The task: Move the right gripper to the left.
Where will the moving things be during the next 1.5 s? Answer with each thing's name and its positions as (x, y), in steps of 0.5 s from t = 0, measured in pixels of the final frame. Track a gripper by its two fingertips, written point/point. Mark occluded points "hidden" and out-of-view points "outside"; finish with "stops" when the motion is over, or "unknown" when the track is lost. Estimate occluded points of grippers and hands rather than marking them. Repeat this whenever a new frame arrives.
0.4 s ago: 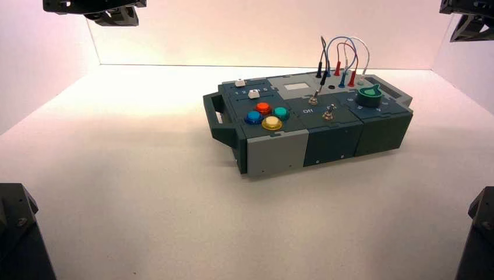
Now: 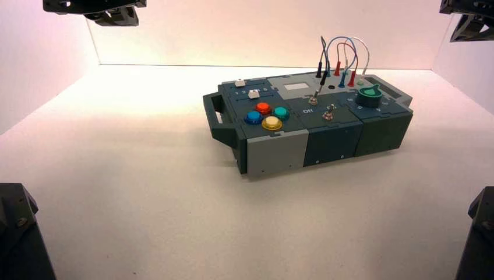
right gripper: (450, 40)/(454, 40) (432, 42)/(436, 42) (337, 35)/(341, 35) (273, 45)/(277, 45)

